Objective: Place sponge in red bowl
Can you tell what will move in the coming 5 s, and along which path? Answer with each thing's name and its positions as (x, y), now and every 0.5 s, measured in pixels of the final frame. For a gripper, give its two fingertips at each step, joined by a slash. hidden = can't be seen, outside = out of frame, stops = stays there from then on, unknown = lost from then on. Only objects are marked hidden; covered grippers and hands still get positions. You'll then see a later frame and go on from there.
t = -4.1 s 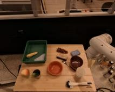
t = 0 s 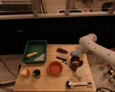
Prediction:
robot's right gripper: (81, 60)/(76, 49) (80, 60)/(76, 49) (80, 59)/(75, 49) (82, 57)/(77, 47) (81, 55)/(75, 46) (81, 55)/(74, 46) (80, 56)/(74, 47) (79, 56)/(73, 48) (78, 57)/(73, 48) (78, 57)/(74, 50) (77, 54)/(76, 53)

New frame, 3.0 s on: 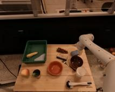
blue sponge: (75, 53) (75, 53) (75, 53) (75, 53) (75, 52) (75, 52) (75, 51) (73, 52) (72, 53) (71, 54) (69, 54)
robot's right gripper: (80, 56)/(74, 47) (79, 56)/(73, 48) (78, 57)/(73, 48) (78, 57)/(74, 50) (77, 54)/(76, 53) (77, 53)/(76, 52) (76, 51)/(75, 50) (75, 49)/(74, 48) (75, 51)/(73, 49) (73, 52)/(72, 50) (73, 52)/(71, 51)

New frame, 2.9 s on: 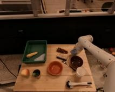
blue sponge: (75, 51) (74, 52) (72, 53) (71, 53) (70, 54) (68, 55) (67, 56) (66, 57) (64, 57) (63, 58) (62, 59)
robot's right gripper: (76, 52)/(76, 51) (75, 49)/(74, 48) (75, 51)/(73, 49) (74, 52)/(72, 50) (73, 52)/(71, 51) (72, 53)/(70, 52) (70, 54)/(69, 53) (68, 55)/(67, 54) (67, 56)/(66, 55) (65, 57)/(64, 57) (62, 59)/(61, 58)

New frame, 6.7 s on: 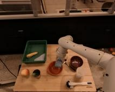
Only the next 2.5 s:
blue sponge: (59, 63) (58, 64) (57, 65) (57, 66) stops
robot's right gripper: (59, 63)/(58, 62) (58, 64)/(57, 63) (57, 65)/(56, 65) (57, 65)/(55, 65) stops

